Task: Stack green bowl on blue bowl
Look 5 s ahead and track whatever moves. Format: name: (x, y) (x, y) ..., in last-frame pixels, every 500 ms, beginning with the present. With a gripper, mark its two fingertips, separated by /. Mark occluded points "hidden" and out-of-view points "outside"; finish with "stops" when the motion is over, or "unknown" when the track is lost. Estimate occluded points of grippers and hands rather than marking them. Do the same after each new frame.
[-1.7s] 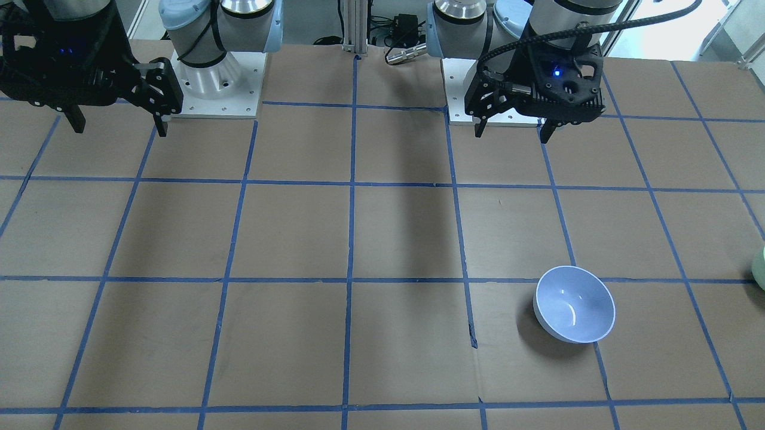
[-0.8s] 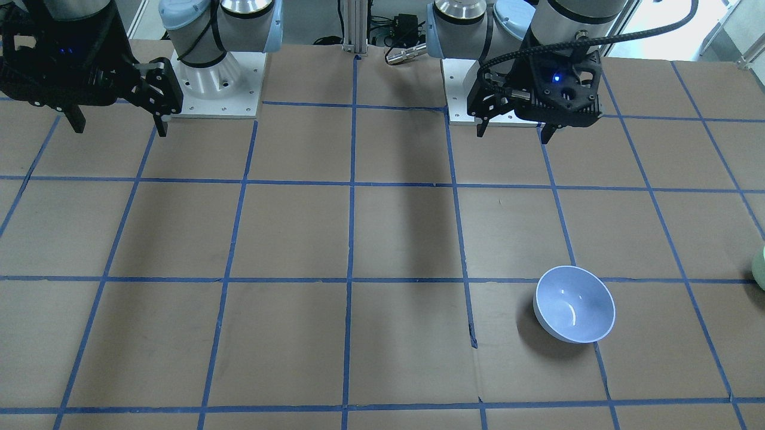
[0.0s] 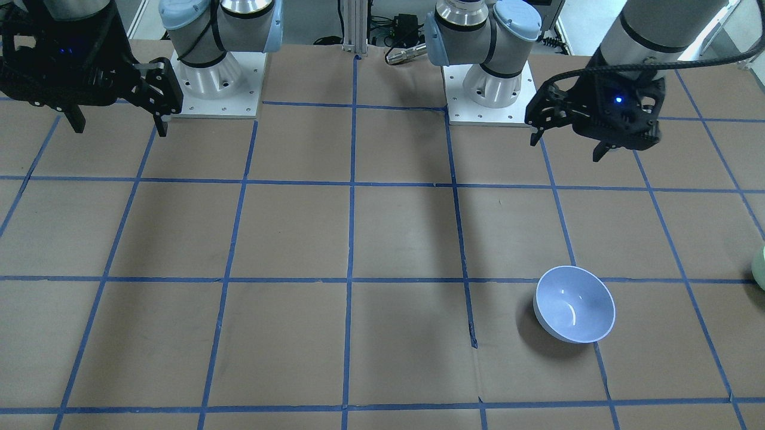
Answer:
robot's left gripper: (588, 157)/(531, 143) (655, 163)/(601, 144) (718, 168)/(667, 145) outside/(723, 147) outside/(753, 175) outside outside outside/(761, 223) outside/(757, 227) outside/(757, 231) outside/(763, 243)

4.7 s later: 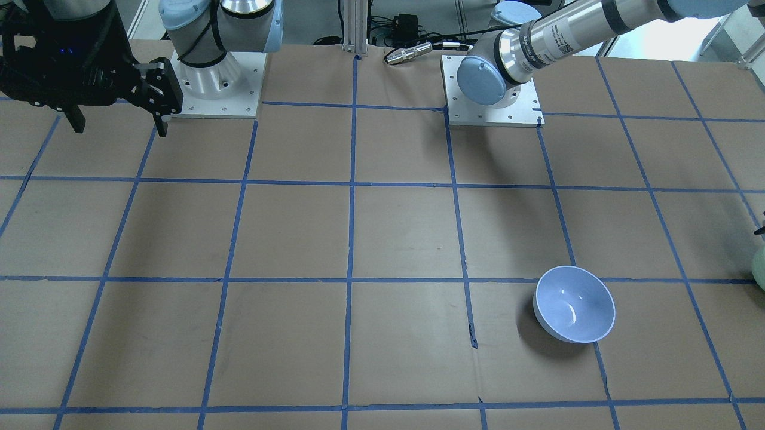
green bowl: (764, 269) (764, 269) (764, 269) (764, 269) (760, 282) (756, 296) (727, 300) (676, 292) (624, 285) (589, 289) (580, 300)
robot's left gripper: outside/(758, 236) outside/(764, 244) outside/(764, 245) outside/(764, 245) outside outside (688, 269)/(688, 267) (609, 250)/(609, 248) (585, 247)/(585, 245) (583, 253)/(583, 251) (586, 264)/(581, 244)

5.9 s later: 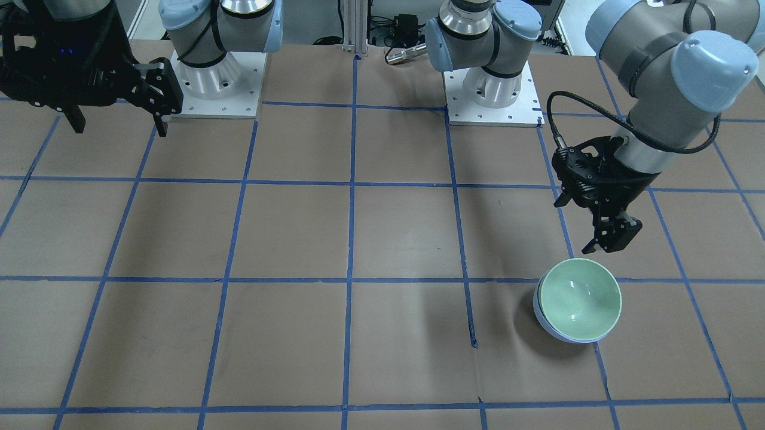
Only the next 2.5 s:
robot's left gripper: (585, 253)/(560, 210) (566, 219)/(521, 182) (551, 184)/(493, 164) (541, 135)/(482, 126) (547, 136)/(489, 129) (552, 140)/(493, 134)

